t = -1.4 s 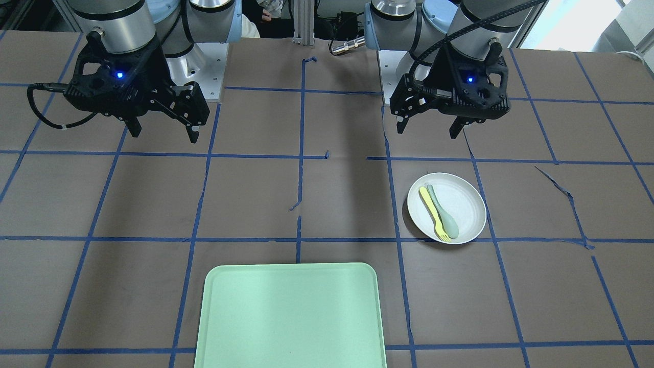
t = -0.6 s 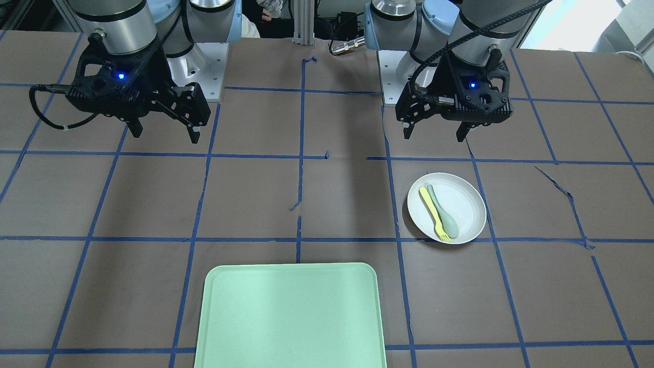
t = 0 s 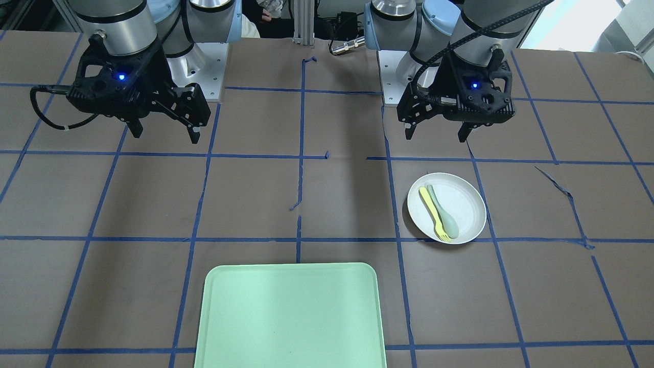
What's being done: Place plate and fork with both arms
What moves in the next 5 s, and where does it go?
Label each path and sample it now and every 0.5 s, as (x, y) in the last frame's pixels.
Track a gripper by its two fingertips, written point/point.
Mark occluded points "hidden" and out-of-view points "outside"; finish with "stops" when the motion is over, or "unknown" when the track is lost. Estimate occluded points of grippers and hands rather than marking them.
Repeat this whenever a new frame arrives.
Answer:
white round plate: (447, 208) (447, 208) (447, 208) (447, 208) (447, 208) (447, 209) (447, 213) (385, 263) (320, 315) (301, 321) (290, 324)
yellow plastic fork: (434, 214) (434, 214) (434, 214) (434, 214) (434, 214) (434, 215) (433, 218) (372, 268) (307, 320) (287, 327) (277, 331)
pale green spoon: (442, 212) (442, 212) (442, 212) (442, 212) (442, 212) (442, 213) (442, 214) (385, 261) (324, 309) (305, 318) (295, 323)
robot's left gripper: (458, 139)/(409, 137) (465, 141)/(416, 140) (495, 150)/(449, 152) (523, 181)/(487, 180) (500, 198)/(474, 196) (481, 204)/(477, 204) (483, 209)/(482, 209) (440, 248)/(438, 248) (361, 313)/(360, 313) (338, 326)/(336, 326) (347, 318)/(330, 318)

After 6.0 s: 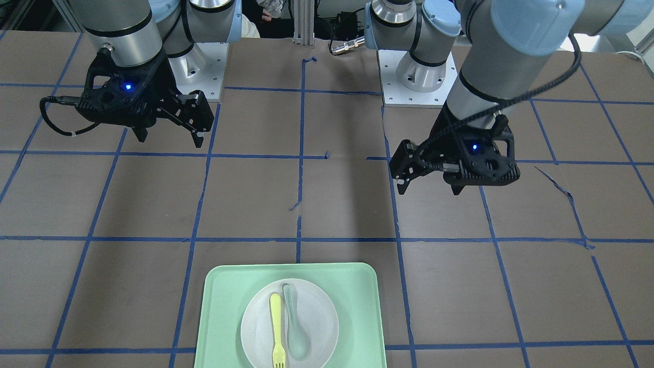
yellow plastic fork: (277, 331) (277, 331) (277, 331) (277, 331) (277, 331) (277, 331) (277, 331) (277, 332) (278, 333) (277, 333) (246, 334)
robot's left gripper: (451, 193)/(401, 193) (450, 152)/(402, 151) stops
robot's right gripper: (198, 144)/(147, 139) (199, 145)/(147, 139) (203, 165)/(150, 161) (258, 258)/(208, 261) (288, 290)/(247, 299) (286, 308)/(262, 315) (289, 316)/(268, 321) (289, 319)/(268, 324) (285, 320)/(269, 324) (282, 320)/(272, 322) (260, 327)/(250, 329)

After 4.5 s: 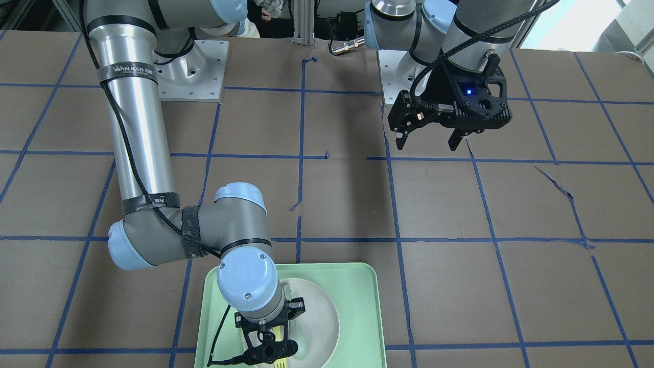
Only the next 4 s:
yellow plastic fork: (278, 333) (247, 334) (216, 334) (211, 333) (213, 332) stops
robot's right gripper: (282, 320)/(272, 322) (262, 327)/(252, 328) (216, 326)/(207, 327) (220, 322)/(211, 323) (224, 319)/(203, 321) (193, 267)/(140, 271) (158, 147)/(100, 145) (171, 117)/(118, 114) (173, 114)/(120, 112)

